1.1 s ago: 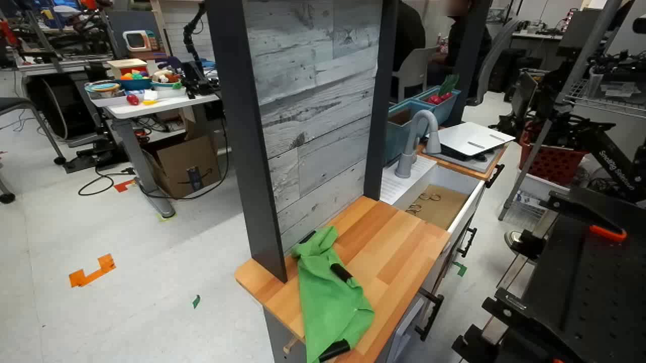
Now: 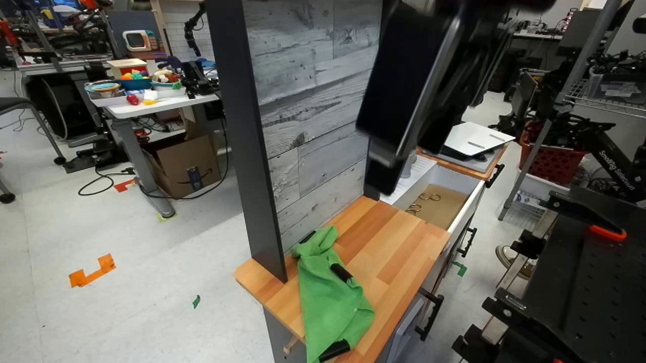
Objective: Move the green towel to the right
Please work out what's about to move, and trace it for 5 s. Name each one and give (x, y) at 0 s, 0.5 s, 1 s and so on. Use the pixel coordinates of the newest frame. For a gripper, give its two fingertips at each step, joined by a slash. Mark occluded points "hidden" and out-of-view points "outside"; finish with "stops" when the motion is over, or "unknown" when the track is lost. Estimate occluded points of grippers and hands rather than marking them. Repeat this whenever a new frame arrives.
green towel: (331, 294) (331, 294) (331, 294) (331, 294) (331, 294) (331, 294) (331, 294) (331, 296) (333, 292) (336, 280) (340, 268)
gripper: (427, 144)/(382, 178) (392, 239)/(352, 288) (386, 237)/(348, 286) (385, 283)/(354, 341) (359, 305)/(329, 362) (346, 313)/outside (340, 318)/outside (332, 320)/outside (321, 332)/(305, 357) (308, 338)/(306, 342) (326, 291)/(324, 295)

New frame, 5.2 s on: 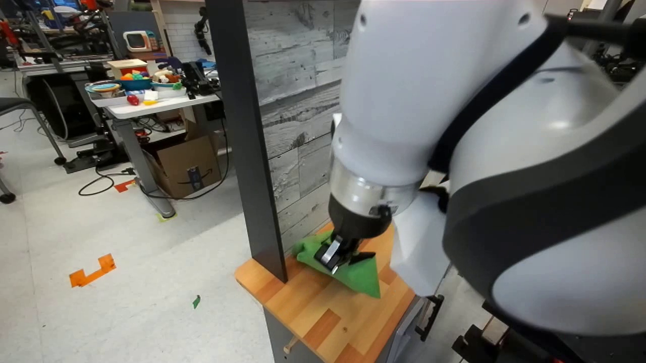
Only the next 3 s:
green towel: (341, 263) (368, 237) (371, 250) (367, 250) (363, 250) (358, 250) (355, 250)
gripper: (343, 257)/(340, 260) (384, 217)/(382, 219) (396, 237)/(393, 239) (393, 232)/(390, 233) (391, 237)/(389, 239) (389, 240)/(382, 245) (398, 228)/(373, 241)

